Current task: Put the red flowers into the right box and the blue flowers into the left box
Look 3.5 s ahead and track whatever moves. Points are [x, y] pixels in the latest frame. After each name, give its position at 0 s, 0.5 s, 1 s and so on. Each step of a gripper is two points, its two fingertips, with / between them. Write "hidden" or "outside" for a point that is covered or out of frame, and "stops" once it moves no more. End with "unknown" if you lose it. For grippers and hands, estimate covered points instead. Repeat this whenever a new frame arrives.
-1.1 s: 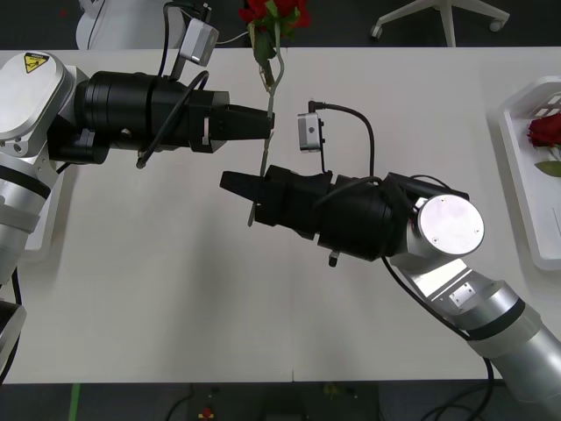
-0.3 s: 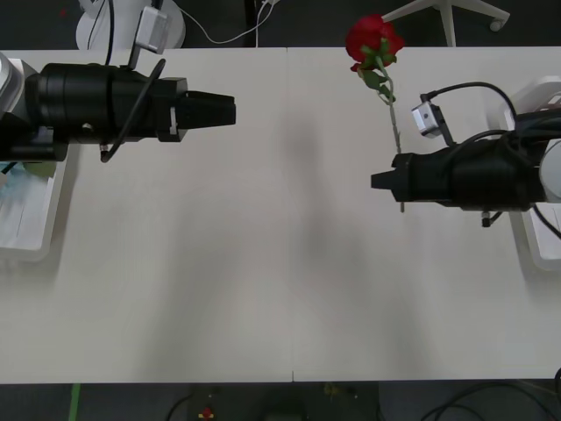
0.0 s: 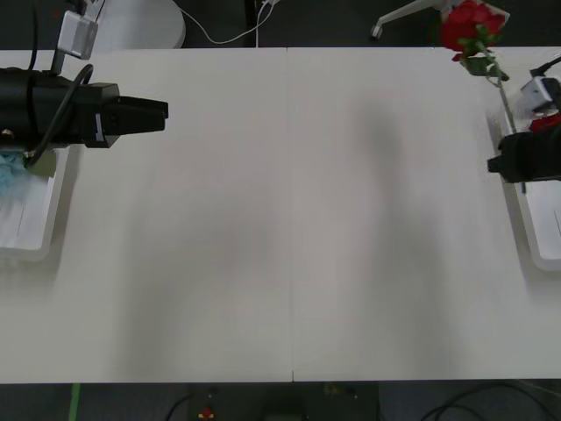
red rose: [486, 75] hidden hidden [558, 103] hidden hidden hidden hidden
robot's left gripper: [158, 120]/[163, 111] [140, 116]/[148, 109] [143, 42]/[95, 26] [75, 150]/[37, 109] [84, 133]/[68, 88] [147, 167]/[146, 124] [160, 193]/[161, 151] [161, 195]/[162, 153]
robot's right gripper: [503, 163]/[505, 163] outside outside outside outside outside [465, 175]/[473, 149] [403, 171]/[407, 139]

